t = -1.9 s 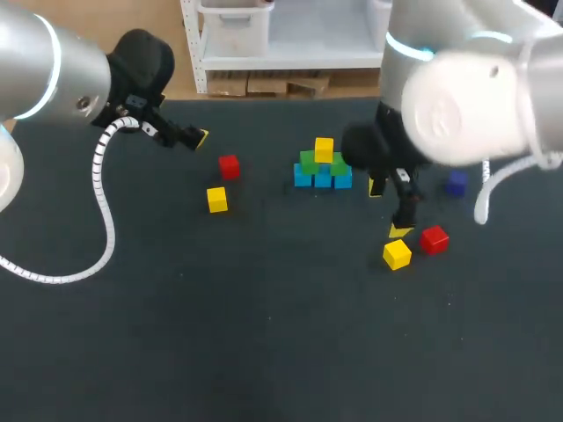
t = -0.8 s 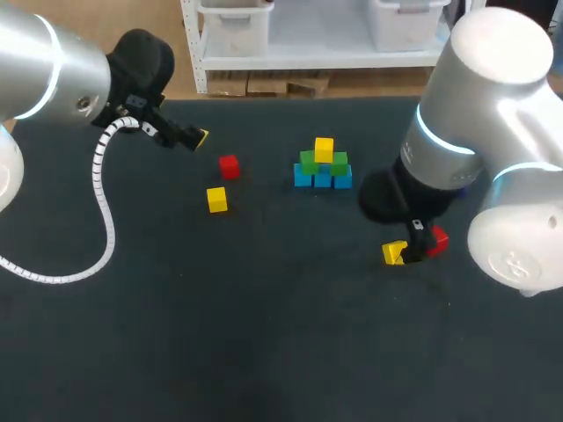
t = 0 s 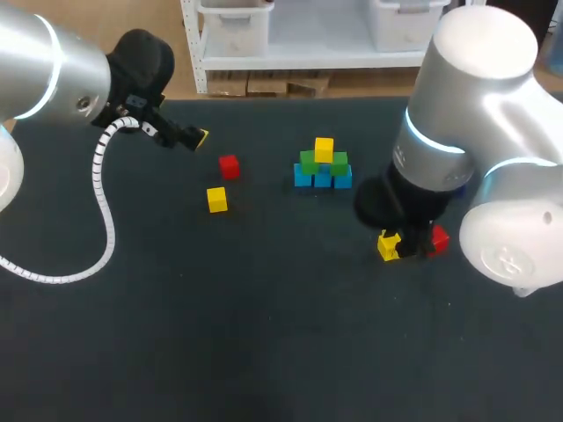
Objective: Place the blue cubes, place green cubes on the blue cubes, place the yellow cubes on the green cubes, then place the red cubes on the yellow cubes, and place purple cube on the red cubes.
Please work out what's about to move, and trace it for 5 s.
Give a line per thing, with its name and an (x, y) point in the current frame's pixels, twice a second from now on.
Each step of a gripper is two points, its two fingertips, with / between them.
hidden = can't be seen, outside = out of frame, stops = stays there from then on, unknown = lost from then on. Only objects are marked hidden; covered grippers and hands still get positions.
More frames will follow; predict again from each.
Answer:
yellow cube: (391, 247) (391, 246) (390, 246) (391, 237) (393, 221) (384, 193) (370, 167) (359, 156) (353, 153) (348, 153) (344, 152)
right gripper: (400, 252)/(386, 235) (402, 266)/(384, 224) (399, 258)/(383, 230) (397, 243)/(385, 224) (397, 227)/(388, 207) (387, 198)/(380, 178) (373, 171)/(367, 152) (361, 159)/(357, 142) (354, 156)/(351, 140) (350, 155)/(346, 139) (345, 155)/(341, 139)

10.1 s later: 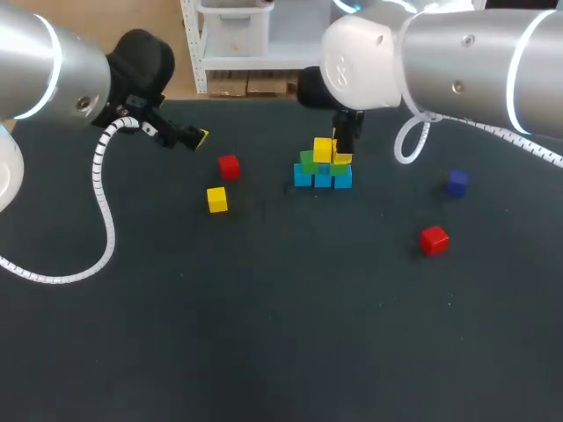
right gripper: (343, 158)/(340, 138) (343, 156)/(339, 140) (349, 157)/(346, 135) (361, 157)/(359, 127) (372, 157)/(371, 119) (396, 147)/(402, 104) (422, 133)/(438, 89) (439, 125)/(461, 79) (443, 126)/(467, 80) (446, 127)/(472, 80) (446, 127)/(472, 80)

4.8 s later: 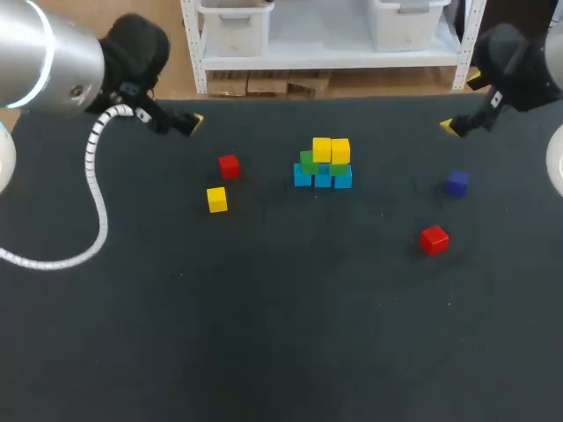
yellow cube: (217, 200) (217, 200) (217, 200) (217, 200) (217, 200) (217, 200) (218, 201) (219, 202) (228, 195) (250, 176) (272, 156)
left gripper: (199, 122)/(156, 88) (201, 165)/(165, 127) (208, 203)/(186, 164) (211, 208)/(193, 169) (215, 214)/(199, 175) (217, 217)/(206, 180) (218, 214)/(209, 185) (219, 210)/(213, 190) (227, 200)/(224, 185) (247, 180)/(246, 163) (267, 159)/(268, 141)

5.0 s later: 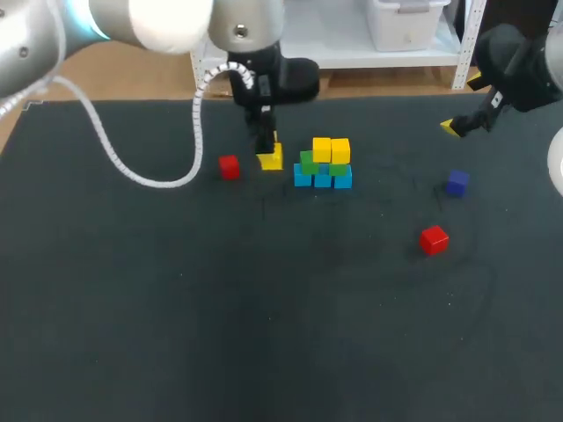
yellow cube: (272, 156) (286, 150) (295, 147) (300, 148) (304, 152) stops
left gripper: (267, 159)/(268, 141) (283, 152)/(284, 138) (293, 149)/(294, 137) (299, 149)/(300, 138) (303, 152)/(303, 140) (303, 154)/(303, 141) (303, 153)/(303, 141) (304, 153)/(304, 140) (304, 151)/(304, 139) (301, 150)/(299, 135) (287, 142)/(275, 113)

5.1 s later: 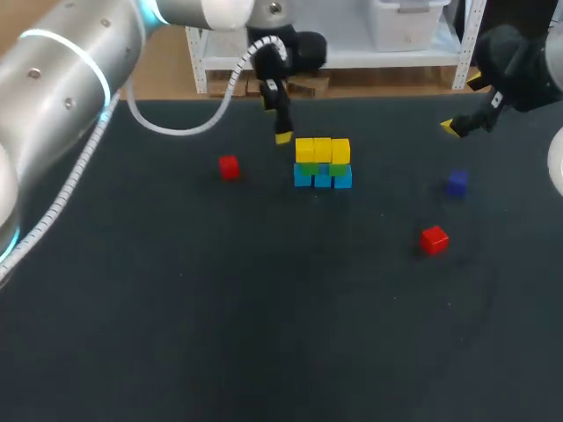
left gripper: (284, 141)/(270, 108) (252, 138)/(230, 108) (228, 144)/(202, 113) (225, 157)/(200, 125) (225, 166)/(207, 133) (230, 176)/(215, 142) (233, 182)/(222, 151) (229, 168)/(223, 149) (225, 155)/(221, 139) (230, 175)/(221, 146) (231, 187)/(223, 152)

